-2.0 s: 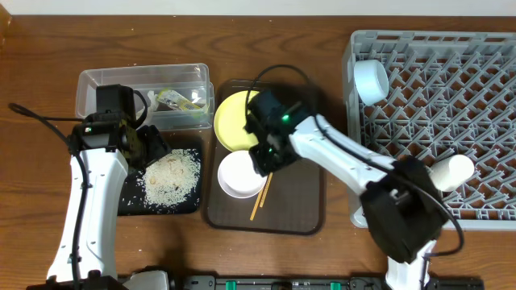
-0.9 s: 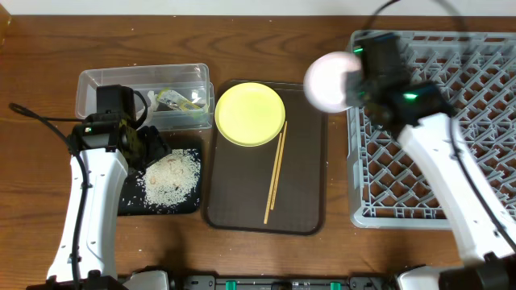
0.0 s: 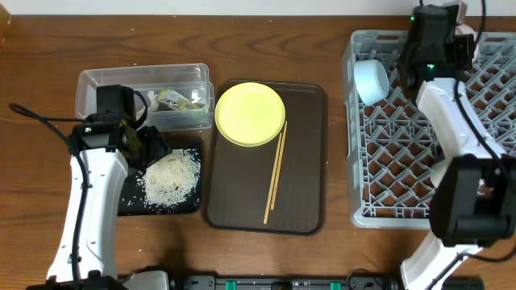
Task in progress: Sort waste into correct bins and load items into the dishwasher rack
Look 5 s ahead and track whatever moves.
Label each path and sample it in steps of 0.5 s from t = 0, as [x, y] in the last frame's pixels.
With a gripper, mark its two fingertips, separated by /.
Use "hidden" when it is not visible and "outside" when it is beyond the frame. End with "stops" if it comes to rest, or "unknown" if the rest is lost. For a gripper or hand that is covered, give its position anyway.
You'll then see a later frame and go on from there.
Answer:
pink bowl: [460, 44] [454, 59] [435, 57] [427, 63] [419, 69] [413, 73] stops
yellow plate: [250, 114] [250, 114] [250, 114] [250, 114] [250, 114] [250, 114] [250, 114] [254, 112] [311, 71] [428, 104] [433, 108]
robot's right gripper: [475, 47]/[475, 47] [467, 57]/[467, 57] [443, 64]/[448, 63] [408, 92]/[428, 90] [359, 74]/[384, 74] [278, 110]/[299, 105] [273, 114]/[288, 113] [285, 107]/[285, 107] [358, 61]/[358, 61] [480, 87]/[480, 87] [490, 95]/[490, 95]

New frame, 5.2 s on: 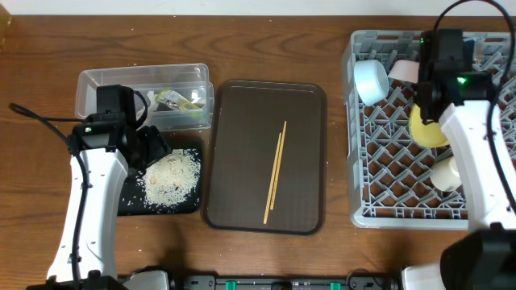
yellow plate: [435, 110] [424, 111] stops
wooden chopstick: [279, 165] [279, 165] [279, 165] [279, 165] [279, 165] [280, 166] [285, 164] [293, 161] [301, 158] [338, 155] [372, 153]
robot's right gripper: [479, 94]/[479, 94] [446, 92]/[465, 91] [388, 86]/[418, 87] [297, 138]/[319, 136] [274, 162]/[296, 161] [278, 165]/[298, 165] [285, 168]/[303, 169] [295, 169]/[295, 169] [298, 163]/[298, 163] [366, 140]/[366, 140] [368, 148]/[373, 148]

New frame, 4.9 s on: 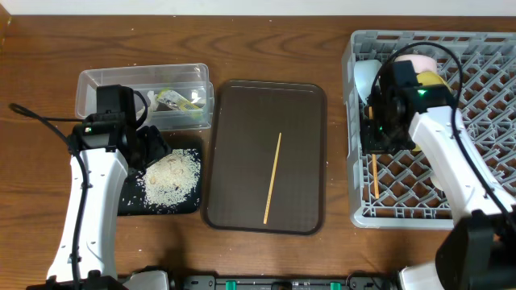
wooden chopstick: [272, 178] [272, 178] [272, 178] [272, 178] [274, 179] [312, 170] [350, 161] [369, 157] [363, 159] stops
robot's left gripper: [133, 167]/[161, 149] [133, 167]/[161, 149] [133, 167]/[161, 149] [133, 167]/[161, 149] [133, 167]/[161, 149] [133, 167]/[161, 149] [133, 167]/[161, 149] [133, 167]/[161, 149] [163, 147]/[195, 141] [168, 171]/[201, 170] [149, 179]/[186, 178]
robot's right gripper: [372, 148]/[372, 148] [364, 145]/[374, 145] [301, 123]/[315, 120] [262, 173]/[278, 171] [274, 180]/[276, 180] [310, 142]/[310, 142] [377, 141]/[377, 141] [367, 147]/[375, 147] [352, 113]/[387, 115] [362, 137]/[403, 142] [382, 167]/[428, 171]

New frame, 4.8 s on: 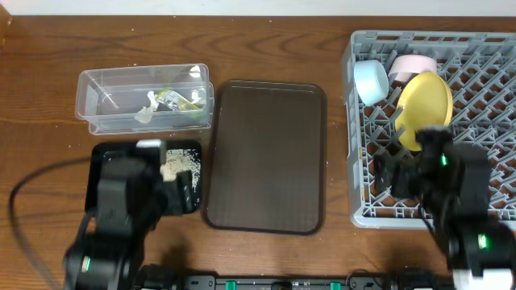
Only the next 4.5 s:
robot's left gripper: [157, 174]/[192, 173] [147, 181]/[184, 181] [147, 181]/[184, 181] [147, 181]/[184, 181] [147, 181]/[184, 181] [147, 181]/[184, 181] [147, 181]/[184, 181] [145, 185]/[181, 185] [147, 165]/[180, 163] [149, 165]/[183, 165]
robot's right gripper: [374, 157]/[418, 160] [383, 179]/[429, 183] [385, 185]/[430, 190] [388, 163]/[436, 164] [373, 166]/[417, 163] stops

